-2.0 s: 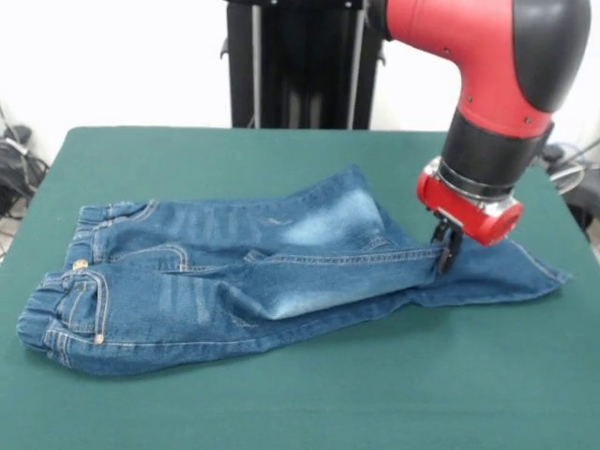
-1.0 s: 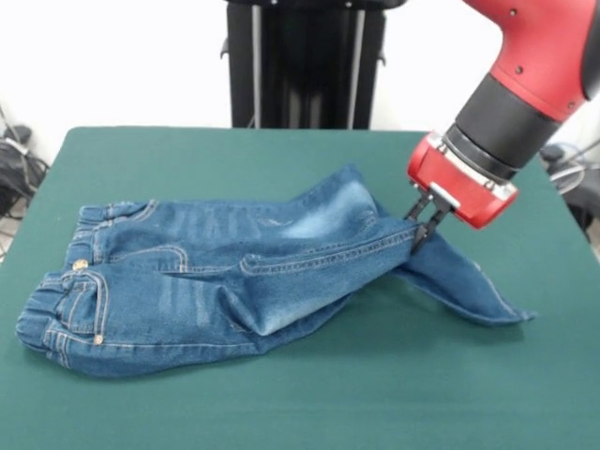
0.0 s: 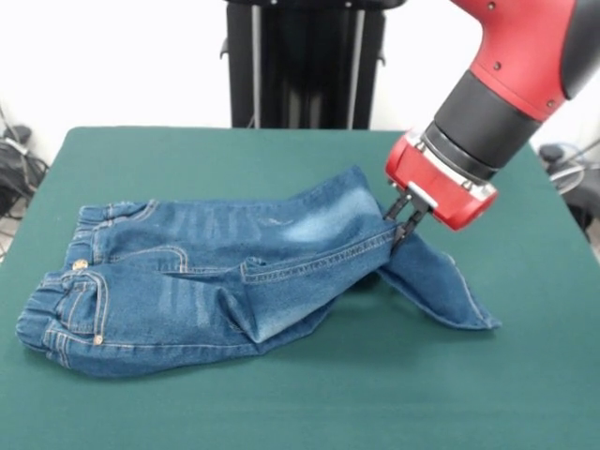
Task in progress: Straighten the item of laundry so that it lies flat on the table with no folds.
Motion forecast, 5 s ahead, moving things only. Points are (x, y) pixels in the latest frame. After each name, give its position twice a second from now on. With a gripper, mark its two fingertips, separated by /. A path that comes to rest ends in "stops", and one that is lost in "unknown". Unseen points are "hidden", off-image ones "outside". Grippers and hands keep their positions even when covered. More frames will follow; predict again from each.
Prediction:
blue denim jeans: (247, 271) (247, 273) (250, 275) (252, 275) (257, 274) (262, 276) (263, 276) (264, 276) (269, 277) (270, 277) (275, 278)
gripper: (381, 248)/(381, 248) (399, 269)/(399, 269) (418, 286)/(418, 286) (432, 283)/(432, 283) (459, 273)/(459, 273) (460, 275)/(460, 275) (449, 272)/(449, 272) (456, 269)/(456, 269) (466, 268)/(466, 268) (468, 269)/(468, 269) (472, 271)/(472, 271)

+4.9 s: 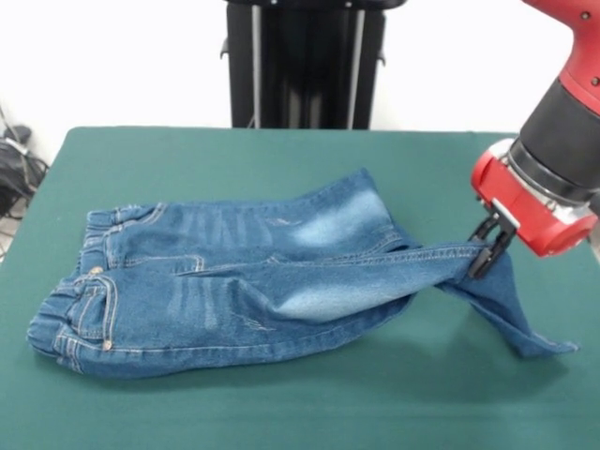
blue denim jeans: (272, 278) (290, 280) (300, 284) (301, 284) (304, 286) (308, 289) (312, 293) (313, 295) (316, 300) stops
gripper: (470, 270)/(470, 270) (495, 272)/(495, 272) (511, 275)/(511, 275) (512, 275)/(512, 275) (518, 277)/(518, 277) (528, 280)/(528, 280) (536, 290)/(536, 290) (531, 294)/(531, 294) (545, 307)/(518, 281) (551, 310)/(517, 277) (545, 309)/(511, 275)

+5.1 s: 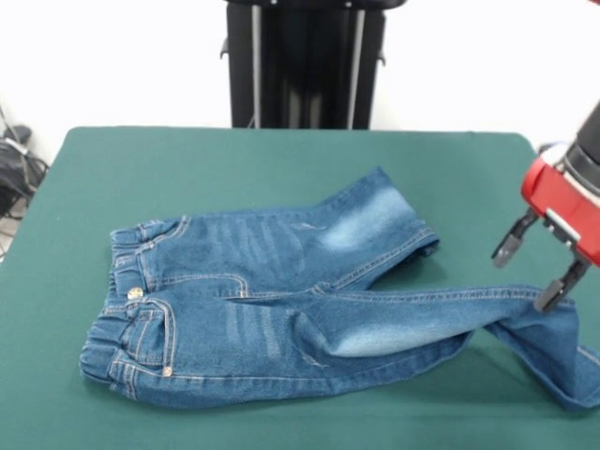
gripper: (542, 306)/(507, 272) (540, 278)/(500, 243) (522, 257)/(480, 223) (403, 291)/(365, 260) (323, 311)/(282, 286) (332, 309)/(287, 290) (379, 317)/(329, 303) (353, 339)/(303, 327) (309, 342)/(262, 331) (320, 317)/(276, 310) (344, 318)/(300, 312)

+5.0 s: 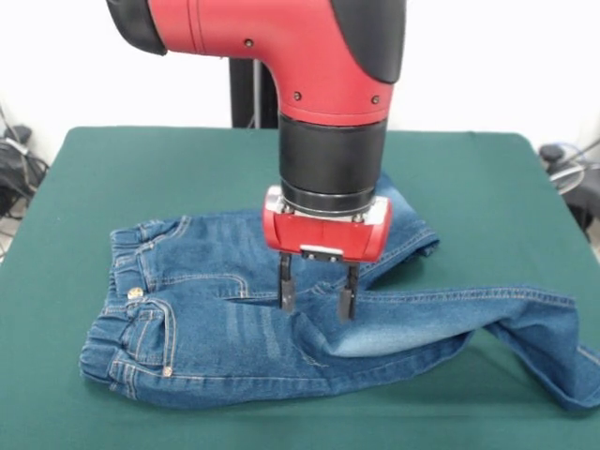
gripper: (344, 318)/(300, 312) (320, 309)/(276, 303) (279, 294)/(237, 287) (286, 293)/(244, 287) (281, 291)/(239, 286) (277, 291)/(235, 285) (278, 291)/(236, 286) (281, 294)/(240, 289) (264, 298)/(264, 298) (267, 309)/(267, 309) (263, 336)/(263, 336)

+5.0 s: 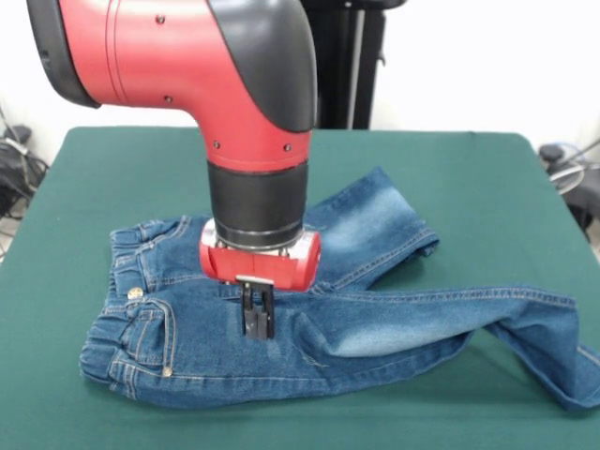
gripper: (263, 336)/(263, 336) (258, 362)/(258, 362) (235, 372)/(235, 372) (209, 374)/(209, 374) (217, 369)/(217, 369) (248, 354)/(248, 354) (242, 359)/(242, 359) (234, 373)/(234, 373) (231, 378)/(231, 378) (230, 378)/(230, 378) (211, 372)/(211, 372)

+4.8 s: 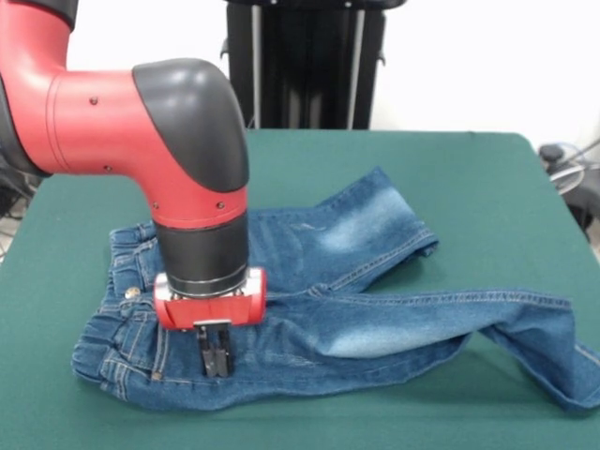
blue denim jeans: (313, 305) (298, 305) (286, 307) stops
gripper: (223, 374)/(223, 374) (181, 368)/(181, 368) (135, 362)/(135, 362) (131, 362)/(131, 362) (137, 361)/(137, 361) (176, 341)/(176, 341) (223, 312)/(223, 312) (259, 311)/(259, 311) (275, 326)/(275, 326) (273, 332)/(273, 332) (279, 305)/(279, 305)

